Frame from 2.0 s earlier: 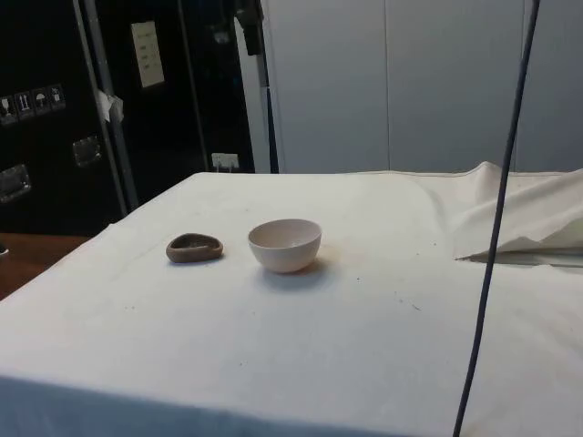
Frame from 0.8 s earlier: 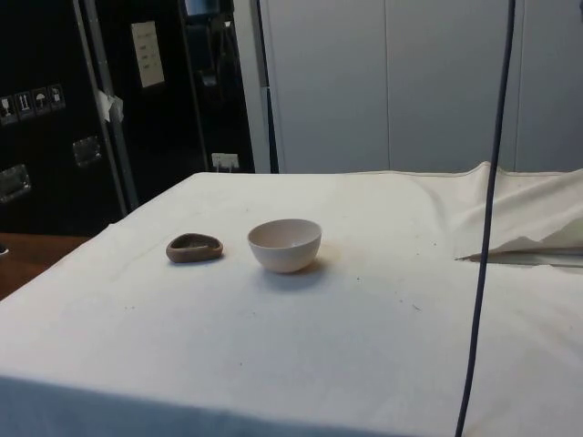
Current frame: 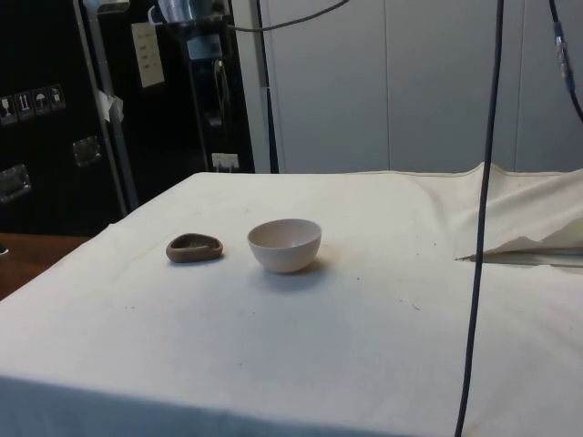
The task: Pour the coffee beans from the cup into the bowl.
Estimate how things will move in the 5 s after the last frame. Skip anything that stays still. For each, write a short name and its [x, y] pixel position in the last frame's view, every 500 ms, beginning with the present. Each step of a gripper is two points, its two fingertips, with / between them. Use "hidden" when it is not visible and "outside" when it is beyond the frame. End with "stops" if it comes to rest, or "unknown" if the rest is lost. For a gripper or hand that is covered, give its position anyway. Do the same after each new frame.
black two-finger gripper: [212, 115]/[216, 124] [210, 121]/[214, 131] [209, 130]/[213, 141] [209, 157]/[214, 169] [196, 169]/[206, 184] [179, 178]/[196, 195] [173, 186]/[197, 204] [171, 197]/[199, 214] [161, 205]/[191, 221] [160, 215]/[195, 229] [159, 223]/[198, 236]

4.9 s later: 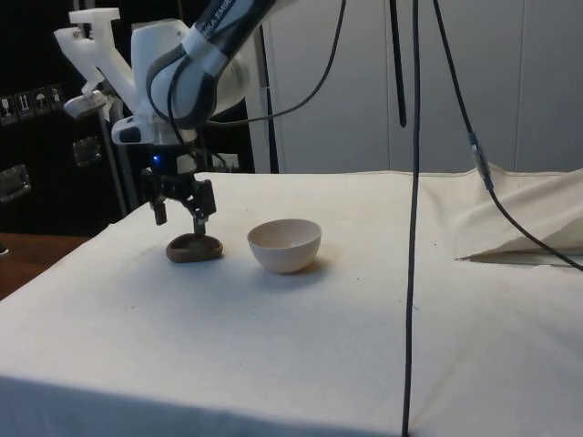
black two-finger gripper: [161, 222]/[200, 236] [148, 226]/[189, 239] [143, 228]/[184, 239] [138, 234]/[180, 240] [138, 235]/[182, 240] [139, 236]/[185, 240] [138, 237]/[183, 240] [139, 239]/[185, 241] [142, 242]/[187, 243] [161, 246]/[168, 245] [161, 243]/[167, 242]

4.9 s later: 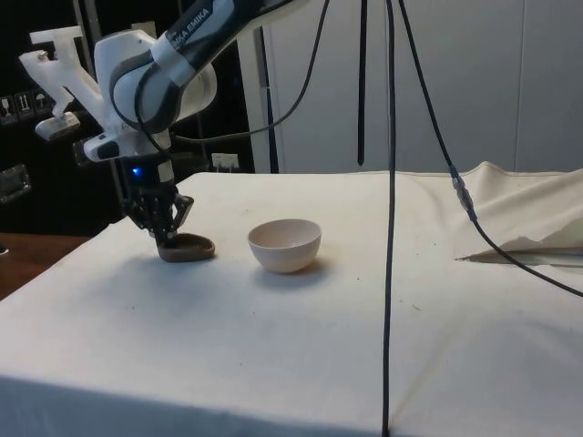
small brown cup: [187, 248] [183, 239] [186, 215] [191, 205] [192, 199] [200, 191] [204, 190] [208, 188] [215, 186] [232, 183] [253, 179]
black two-finger gripper: [161, 245]/[168, 244] [159, 236]/[165, 235] [160, 212]/[167, 211] [166, 201]/[172, 200] [166, 195]/[172, 194] [174, 188]/[180, 187] [179, 186]/[185, 185] [184, 184]/[190, 183] [191, 182]/[197, 182] [209, 179]/[216, 178] [230, 175]/[237, 174]

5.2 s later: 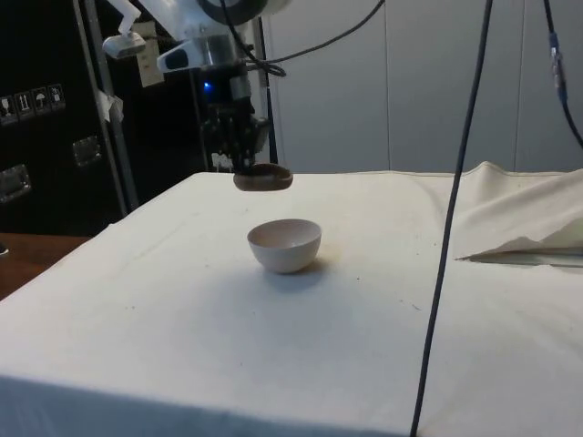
small brown cup: [263, 178] [284, 174] [298, 171] [302, 168] [299, 170] [293, 172] [287, 174] [281, 177] [277, 181] [278, 180] [281, 178]
black two-finger gripper: [240, 174]/[247, 173] [261, 171]/[268, 170] [275, 166]/[281, 165] [281, 163]/[287, 163] [279, 165]/[285, 165] [275, 166]/[281, 166] [273, 167]/[278, 168] [271, 169]/[275, 170] [269, 172]/[273, 173] [270, 171]/[275, 172] [275, 169]/[279, 170]

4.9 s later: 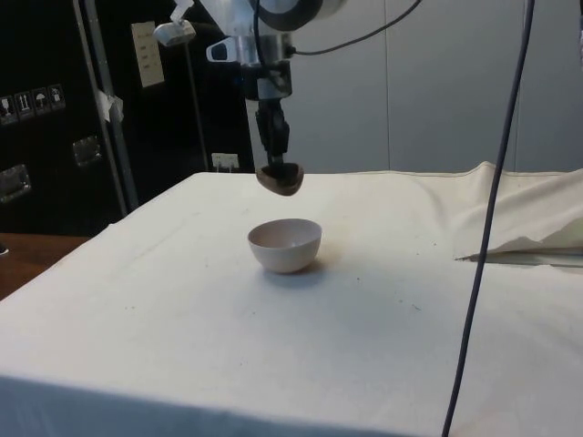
small brown cup: [281, 178] [283, 178] [285, 173] [289, 171] [291, 170] [289, 170] [284, 172] [280, 174] [280, 177] [282, 180] [279, 183]
black two-finger gripper: [274, 169]/[278, 170] [278, 168]/[281, 168] [281, 163]/[284, 165] [285, 160]/[287, 162] [288, 157]/[290, 160] [286, 157]/[287, 160] [281, 158]/[282, 160] [277, 159]/[278, 162] [277, 161]/[278, 164] stops

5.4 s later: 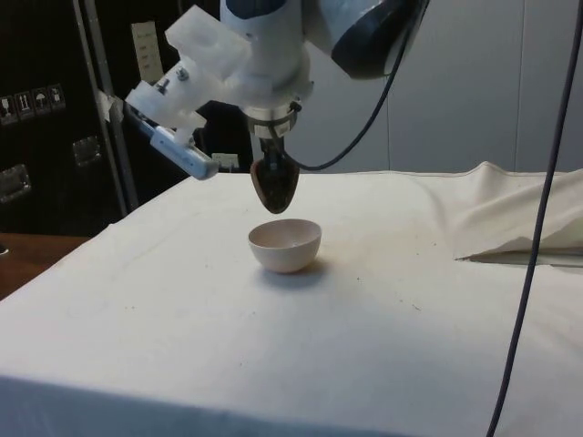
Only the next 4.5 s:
small brown cup: [275, 184] [275, 184] [275, 185] [276, 186] [275, 183] [276, 177] [280, 168] [276, 163] [273, 158] [269, 157]
black two-finger gripper: [274, 164]/[275, 167] [274, 164]/[275, 167] [275, 164]/[275, 167] [276, 163]/[277, 167] [275, 161]/[276, 165] [276, 157]/[277, 160] [279, 148]/[281, 152] [275, 143]/[276, 147] [270, 138]/[272, 142] [266, 137]/[268, 141]

